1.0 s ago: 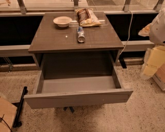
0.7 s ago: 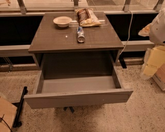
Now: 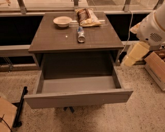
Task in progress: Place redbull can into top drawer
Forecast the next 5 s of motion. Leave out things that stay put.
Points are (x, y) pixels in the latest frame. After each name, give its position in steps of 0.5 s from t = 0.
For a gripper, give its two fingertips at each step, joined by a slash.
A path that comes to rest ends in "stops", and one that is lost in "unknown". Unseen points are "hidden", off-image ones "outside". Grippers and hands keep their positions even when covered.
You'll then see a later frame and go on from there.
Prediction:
blue and silver Red Bull can: (81, 35) (81, 35) (81, 35) (81, 35) (81, 35) (81, 35) (81, 35) (79, 34) (76, 35) (77, 37) (81, 39)
robot gripper: (123, 67)/(131, 30) (109, 53)/(123, 26) (103, 46)/(119, 24) (98, 44)/(115, 25) (92, 46)/(110, 27) (81, 44)/(99, 29) (73, 41)/(90, 29) (68, 40)/(83, 30) (71, 38)/(79, 32) (75, 40)/(81, 34) (79, 42)/(84, 37)

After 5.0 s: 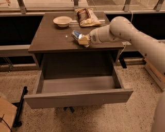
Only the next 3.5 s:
blue and silver Red Bull can: (81, 39) (83, 40) (84, 51) (85, 67) (87, 79) (88, 78) (88, 77) (88, 77)
robot gripper: (79, 42)/(84, 37) (83, 44)/(88, 38) (85, 56)/(89, 48) (87, 71)/(89, 62) (88, 83)/(90, 75) (88, 82)/(91, 75) (87, 81)/(91, 74) (87, 80)/(91, 74)

